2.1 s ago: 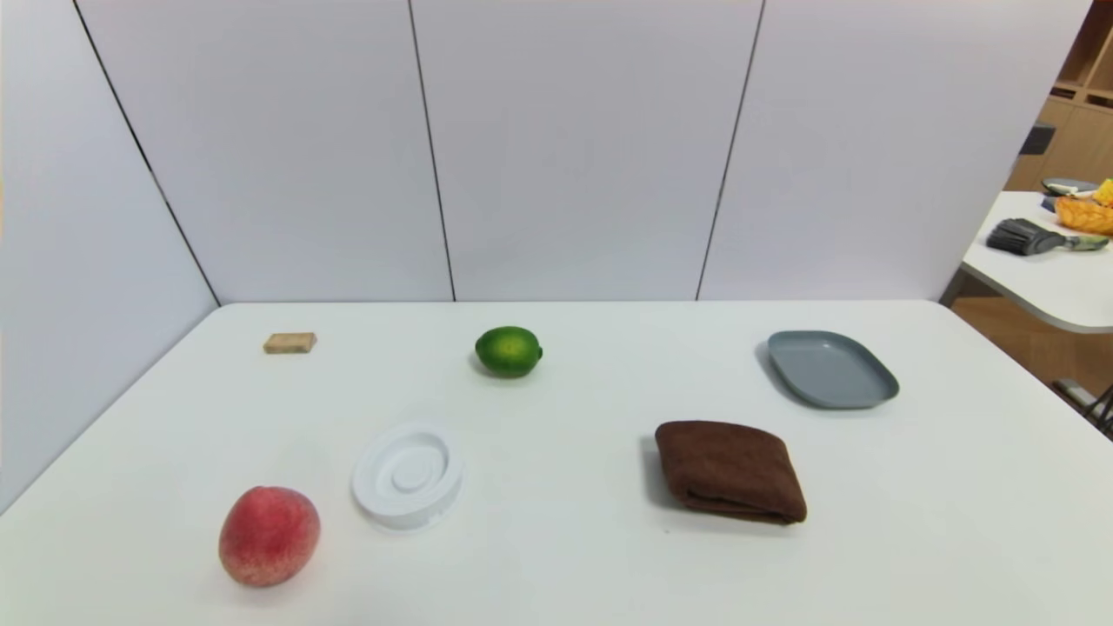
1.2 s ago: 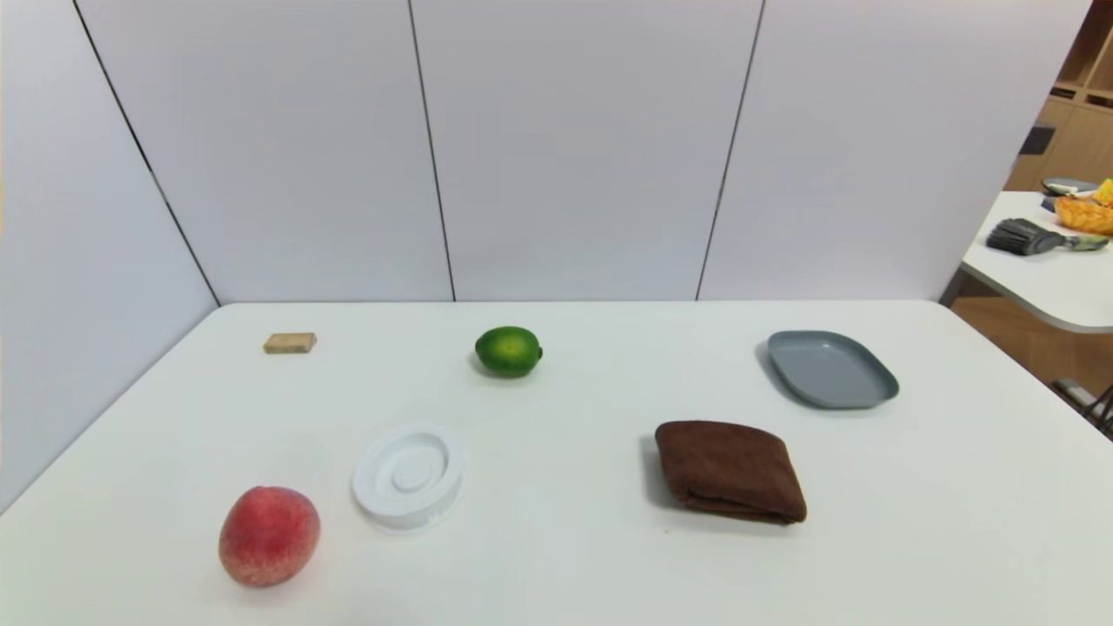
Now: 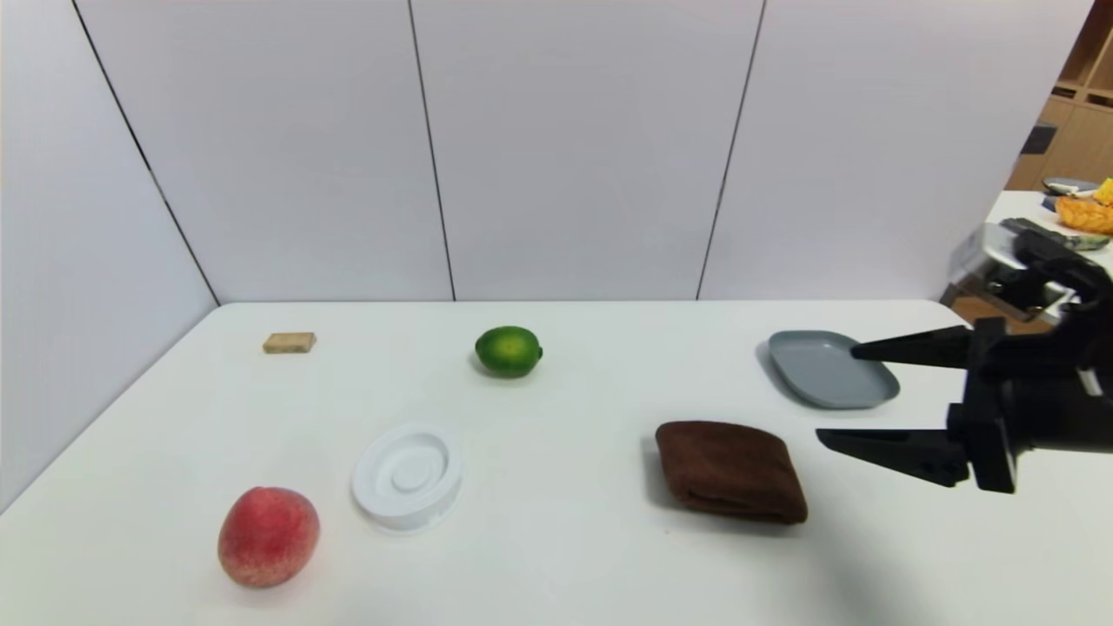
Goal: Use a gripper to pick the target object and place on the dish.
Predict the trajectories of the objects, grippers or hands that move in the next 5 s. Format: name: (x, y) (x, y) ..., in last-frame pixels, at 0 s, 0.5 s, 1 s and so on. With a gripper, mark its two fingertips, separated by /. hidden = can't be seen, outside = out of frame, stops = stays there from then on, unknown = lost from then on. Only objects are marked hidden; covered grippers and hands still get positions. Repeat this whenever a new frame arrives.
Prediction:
folded brown towel: (730, 469) (730, 469) (730, 469) (730, 469) (730, 469) (731, 469) (733, 465) (735, 462) (752, 418) (784, 358) (824, 335)
robot's right gripper: (820, 431)/(853, 352) (757, 468)/(750, 381) (745, 489)/(729, 401) (739, 500)/(722, 412) (729, 517)/(709, 431) (726, 518)/(705, 432) (723, 511)/(704, 435) (720, 484)/(713, 458) (726, 454)/(721, 431) (765, 373)/(764, 353) (810, 341)/(812, 324)

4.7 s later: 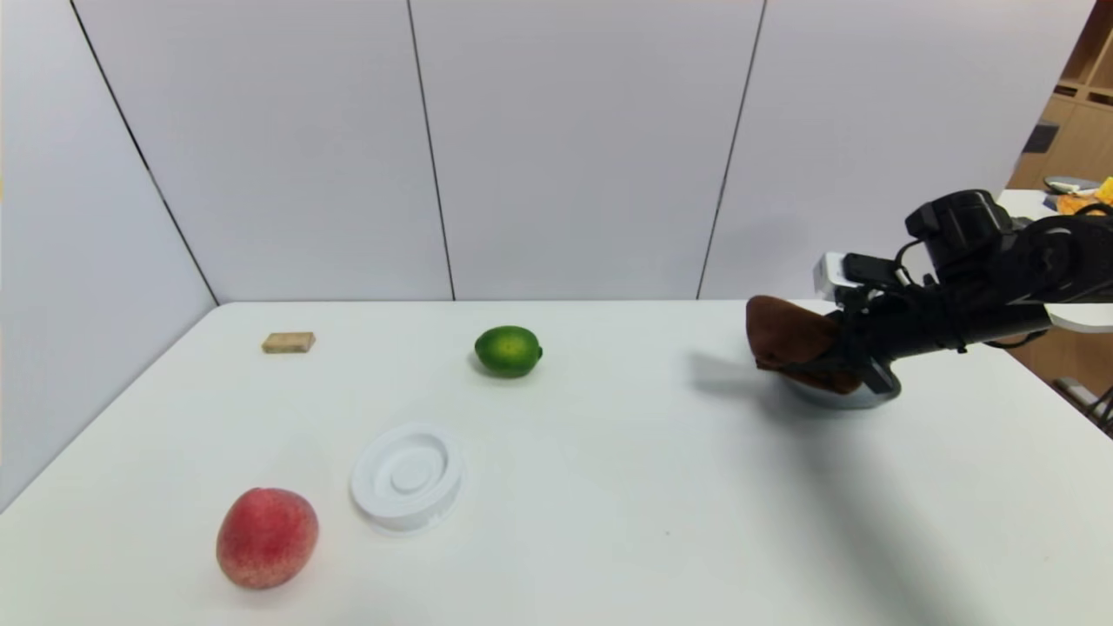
folded brown towel: (803, 344) (834, 330) (835, 348) (833, 354) stops
robot's right gripper: (784, 360)/(784, 341) (817, 342)/(820, 325) (815, 360)/(817, 345) (814, 369)/(816, 345) (816, 375)/(821, 330) (836, 362)/(842, 305) (831, 382)/(832, 311) (818, 442)/(806, 350) (843, 464)/(841, 360) (924, 419)/(986, 356) (1061, 473)/outside

